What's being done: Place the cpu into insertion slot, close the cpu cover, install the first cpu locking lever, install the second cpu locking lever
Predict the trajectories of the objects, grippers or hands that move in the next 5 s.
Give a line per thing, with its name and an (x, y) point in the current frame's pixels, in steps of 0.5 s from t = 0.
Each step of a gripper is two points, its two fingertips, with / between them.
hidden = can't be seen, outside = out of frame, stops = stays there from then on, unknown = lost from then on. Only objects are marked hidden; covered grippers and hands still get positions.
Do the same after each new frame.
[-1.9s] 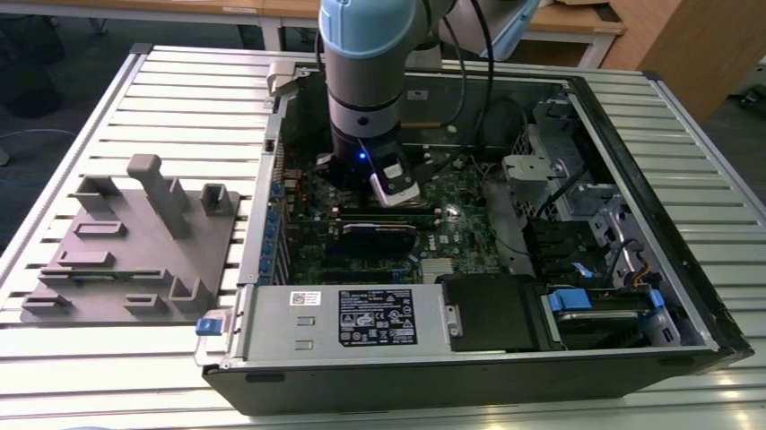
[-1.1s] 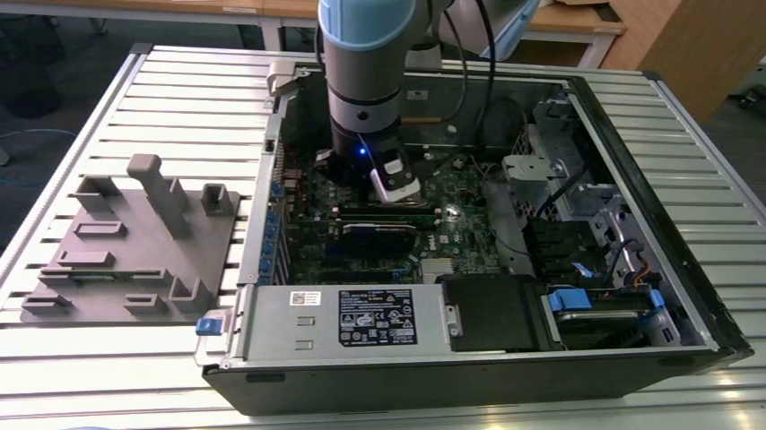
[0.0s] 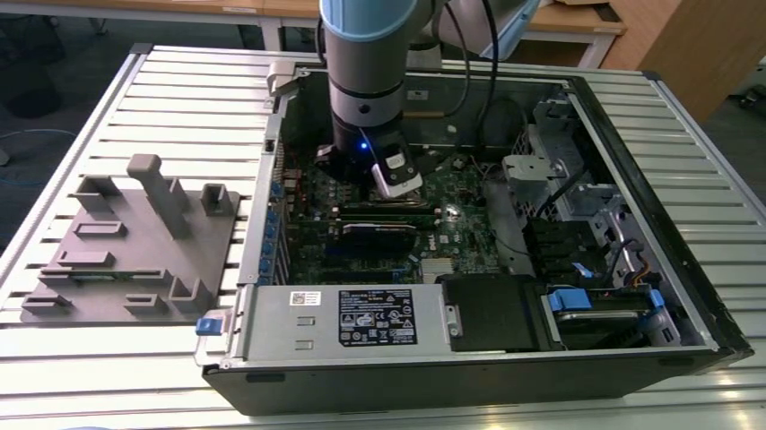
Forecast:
metal CPU locking lever: (366, 183) (370, 183) (374, 182) (377, 182) (378, 181) (378, 180) (379, 179) (379, 177) stops
gripper: (364, 198)/(364, 198) (370, 197)/(370, 197) (378, 196)/(378, 196) (384, 195)/(384, 195) (384, 194)/(384, 194) (384, 191)/(384, 191) (384, 188)/(384, 188) (384, 184)/(383, 184) (384, 182)/(384, 182) (390, 181)/(390, 181) (393, 182)/(393, 182)

